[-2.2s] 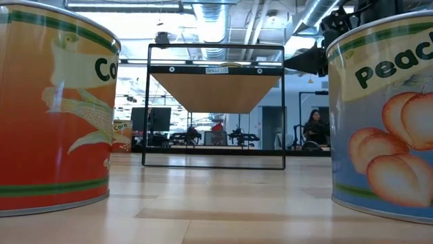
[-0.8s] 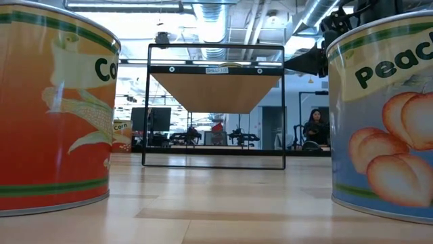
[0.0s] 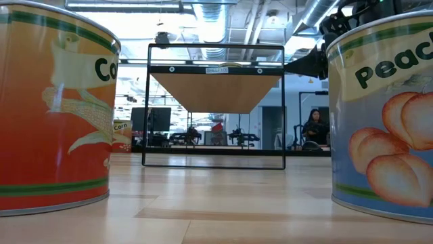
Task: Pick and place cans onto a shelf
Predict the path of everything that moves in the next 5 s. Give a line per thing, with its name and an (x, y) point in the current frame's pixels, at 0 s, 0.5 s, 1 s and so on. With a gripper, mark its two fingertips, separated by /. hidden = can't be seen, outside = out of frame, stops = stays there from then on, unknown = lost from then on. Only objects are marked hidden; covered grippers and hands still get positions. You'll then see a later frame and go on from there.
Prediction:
orange corn can: hidden (91, 13) (150, 22) (179, 46) (189, 64) (196, 71) (197, 73) (200, 75) (198, 79) stops
robot's left gripper: outside outside outside (175, 25)/(175, 25) (187, 51)/(187, 51) (194, 54)/(194, 54) (196, 56)/(196, 56) (198, 61)/(198, 61) stops

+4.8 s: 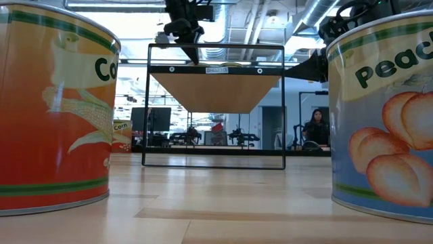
blue peaches can: hidden hidden hidden hidden hidden hidden hidden hidden (335, 72) (275, 56) (243, 62)
robot's left gripper: (197, 64)/(196, 64) (198, 59)/(196, 60) (201, 32)/(201, 32) (179, 32)/(179, 32) (170, 36)/(170, 36) (163, 34)/(163, 34) (163, 39)/(163, 38) (163, 40)/(163, 39) (163, 41)/(163, 41) (163, 43)/(163, 43) (162, 49)/(162, 49)
robot's right gripper: (284, 73)/(284, 73) (284, 73)/(284, 73) (284, 74)/(284, 74) (284, 74)/(284, 74) (284, 66)/(284, 66) (352, 79)/(352, 80) (377, 105)/(378, 104) (383, 120)/(383, 118) (345, 62)/(345, 62) (263, 10)/(263, 10) (236, 49)/(236, 49)

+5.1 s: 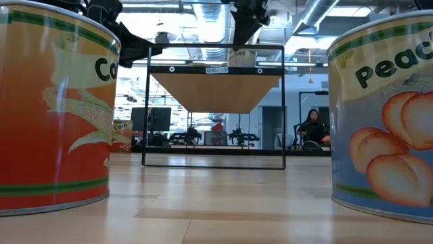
blue peaches can: (242, 67) (239, 67) (232, 66) (232, 67) (233, 69) stops
robot's right gripper: (236, 52)/(236, 52) (233, 51)/(234, 52) (226, 48)/(227, 49) (226, 49)/(228, 49) (232, 43)/(234, 43) (238, 60)/(239, 60) (243, 53)/(244, 53) outside outside/(429, 27) outside outside

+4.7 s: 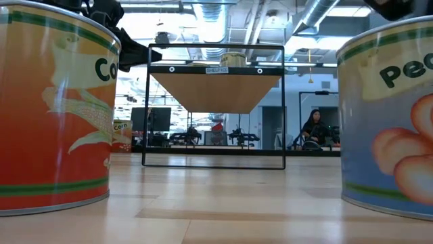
blue peaches can: (407, 119) (397, 122) (315, 60) (191, 100) (159, 110) (161, 125) stops
robot's left gripper: (161, 57)/(161, 57) (161, 57)/(161, 57) (161, 55)/(161, 55) (161, 57)/(161, 56) (161, 58)/(161, 58) (161, 58)/(161, 58) (161, 59)/(161, 59) (157, 38)/(157, 38) outside (162, 10)/(154, 2) (164, 62)/(156, 59)
robot's right gripper: outside outside outside (215, 45)/(215, 45) (176, 62)/(175, 62) (174, 61)/(171, 63) outside (288, 33)/(288, 33) (290, 34)/(290, 34) (288, 45)/(288, 45) (288, 45)/(288, 45)

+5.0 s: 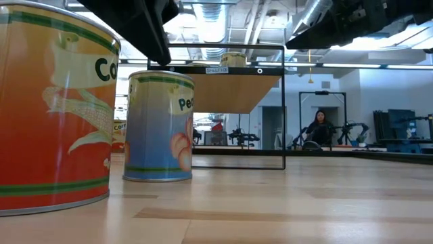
blue peaches can: (160, 126) (163, 126) (165, 126) (168, 79) (178, 6) (187, 17) (192, 53) (196, 67) (196, 70) stops
robot's left gripper: (164, 62)/(156, 59) (158, 72)/(150, 69) (161, 85)/(154, 84) (152, 23)/(152, 23) outside outside (192, 42)/(192, 42) (194, 51)/(194, 51) (195, 53)/(195, 53) (197, 52)/(196, 52) (195, 37)/(194, 37)

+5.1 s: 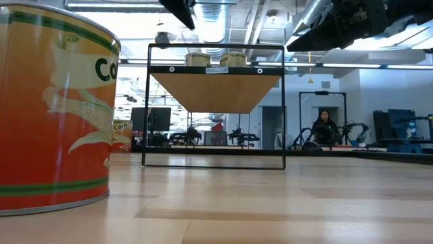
orange corn can: (120, 136) (120, 136) (120, 136) (120, 136) (120, 136) (120, 136) (120, 136) (119, 136) (117, 132) (108, 114) hidden
robot's left gripper: (193, 29)/(192, 28) (157, 39)/(157, 39) (121, 92)/(121, 92) (125, 117)/(126, 119) (126, 117)/(127, 119) (126, 118)/(128, 120) (126, 118)/(128, 120) (126, 121)/(127, 123) (123, 119)/(123, 119) (103, 87)/(103, 87) (85, 53)/(85, 53)
robot's right gripper: (289, 48)/(289, 48) (290, 61)/(289, 61) (288, 53)/(288, 54) stops

